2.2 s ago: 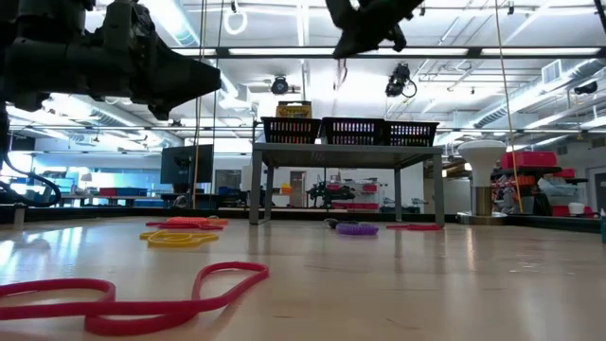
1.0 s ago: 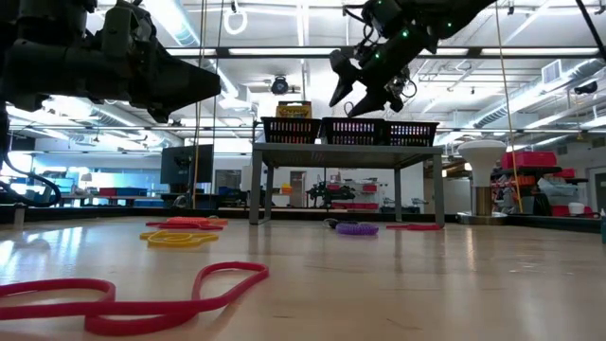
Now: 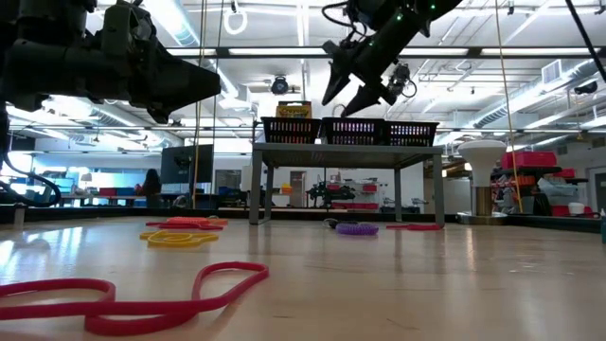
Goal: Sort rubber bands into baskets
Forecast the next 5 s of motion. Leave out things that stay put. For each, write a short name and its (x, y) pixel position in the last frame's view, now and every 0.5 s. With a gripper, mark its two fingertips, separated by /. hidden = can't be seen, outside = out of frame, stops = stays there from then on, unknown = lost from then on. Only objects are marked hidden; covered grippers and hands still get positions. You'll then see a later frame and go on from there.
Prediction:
red rubber band: (342, 119) (345, 113) (348, 116) (351, 117) (341, 109) (344, 121) (347, 132) hidden hidden hidden hidden
robot's right gripper: (323, 104)/(342, 116) (325, 103)/(346, 106) (328, 111)/(348, 113) (335, 110)/(349, 99) (327, 97)/(336, 79) (327, 113)/(347, 117) (341, 119)/(344, 121) (351, 108)/(356, 102) (342, 88)/(350, 65) (345, 62)/(350, 60) (362, 64)/(362, 64)

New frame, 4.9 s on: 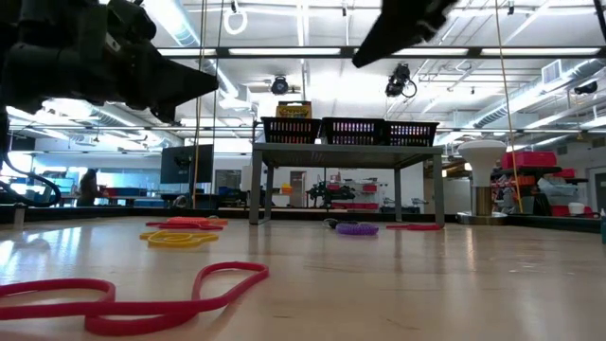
red rubber band: hidden hidden hidden hidden hidden (397, 160) (332, 111) (337, 99) (348, 111) (352, 113) (356, 119)
robot's left gripper: (217, 83)/(216, 81) (218, 107)/(218, 106) (233, 112)/(233, 112) (232, 114)/(232, 114) (234, 116)/(234, 116) (236, 113)/(236, 112) stops
robot's right gripper: (354, 63)/(355, 63) (488, 130)/(488, 130) outside outside outside (382, 142)/(382, 142) (331, 93)/(331, 93) (343, 81)/(343, 81) (345, 115)/(348, 115) (337, 101)/(351, 104) (346, 105)/(354, 108)

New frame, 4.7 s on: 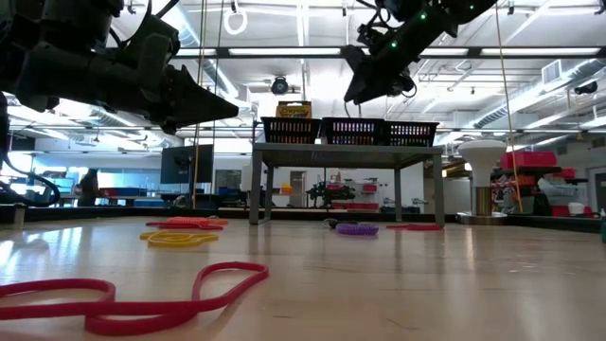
red rubber band: (353, 114) (357, 122) (353, 121) (355, 113) (350, 108) (345, 112) (347, 131) hidden hidden hidden hidden
robot's left gripper: (237, 111)/(237, 110) (238, 109)/(238, 108) (238, 109)/(238, 108) (238, 108)/(238, 107) (238, 108)/(238, 106) (238, 110)/(238, 106) (263, 92)/(264, 91) (277, 82)/(277, 81) (232, 93)/(231, 92) (50, 127)/(15, 114) outside
robot's right gripper: (344, 99)/(354, 102) (346, 108)/(360, 115) (343, 101)/(362, 116) (344, 98)/(354, 85) (338, 88)/(354, 74) (327, 100)/(354, 94) (315, 85)/(341, 105) (335, 70)/(345, 77) (370, 106)/(370, 106) (357, 115)/(358, 115) (354, 106)/(354, 107)

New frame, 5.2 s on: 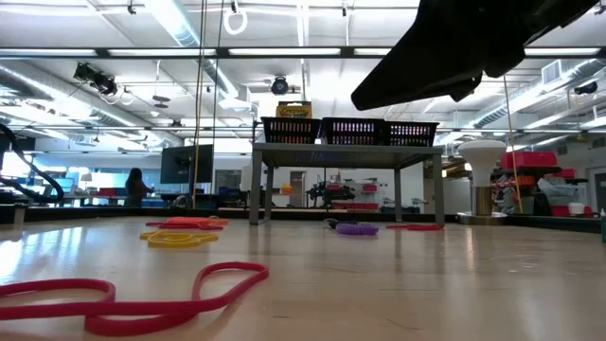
Crayola crayon box: hidden hidden hidden (188, 197) (206, 221) (213, 227) (214, 227) (202, 224) (252, 170) (264, 184) (265, 185)
robot's left gripper: outside outside outside (183, 159)/(181, 159) (233, 165)/(209, 170) (174, 185)/(171, 178) (172, 211)/(173, 205) (177, 196)/(177, 196) (229, 131)/(229, 131) (241, 152)/(241, 152) (248, 149)/(248, 149)
robot's right gripper: (355, 102)/(356, 103) (363, 95)/(364, 97) (364, 97)/(364, 98) (355, 98)/(355, 98) (341, 121)/(341, 120) (341, 123)/(341, 123) (342, 120)/(343, 120) (342, 120)/(343, 120) (344, 125)/(344, 125) (318, 136)/(323, 141) (285, 117)/(303, 133)

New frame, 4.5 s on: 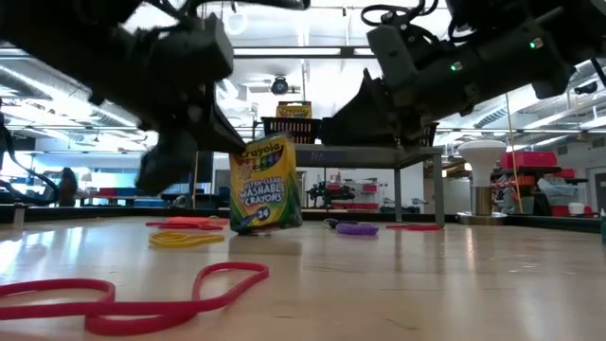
Crayola crayon box: (264, 184) (265, 185) (267, 185) (266, 186) (271, 153) (289, 75) (296, 64) (295, 97) (290, 115) (293, 119) (294, 119)
robot's left gripper: (241, 152)/(241, 152) (248, 149)/(248, 149) (248, 148)/(248, 148) (250, 129)/(249, 143) (173, 97)/(172, 107) (167, 118)/(163, 118) (213, 83)/(213, 82) (222, 95)/(222, 94) (222, 97)/(222, 97) stops
robot's right gripper: (318, 136)/(323, 141) (285, 117)/(303, 133) (275, 145)/(286, 153) (276, 144)/(281, 148) (277, 136)/(281, 139) (310, 33)/(312, 38) (310, 34)/(311, 36) (304, 80)/(305, 80) (296, 99)/(297, 98) (298, 104)/(302, 100) (294, 90)/(304, 81)

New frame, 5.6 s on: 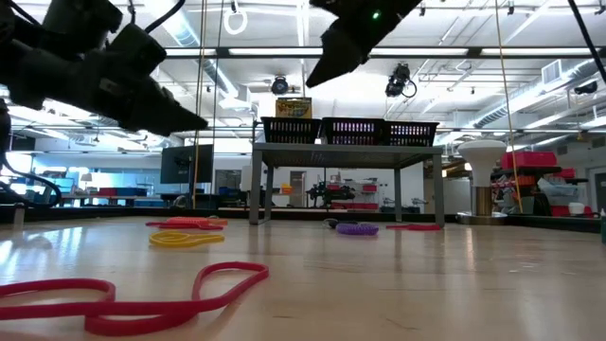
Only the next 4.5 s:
yellow rubber band: (186, 239) (186, 239) (187, 239) (196, 228) (282, 134) (334, 85) (346, 107) hidden hidden hidden
robot's left gripper: (207, 124)/(206, 124) (187, 175)/(184, 175) (178, 232)/(151, 239) (189, 222)/(187, 222) (297, 88)/(297, 88) (335, 50)/(335, 50) (351, 87)/(351, 87) (351, 104)/(355, 103) (344, 72)/(350, 71) (263, 120)/(263, 120)
robot's right gripper: (307, 84)/(308, 83) (324, 104)/(324, 104) (350, 98)/(350, 98) (347, 92)/(347, 92) (375, 126)/(375, 126) (378, 142)/(378, 142) stops

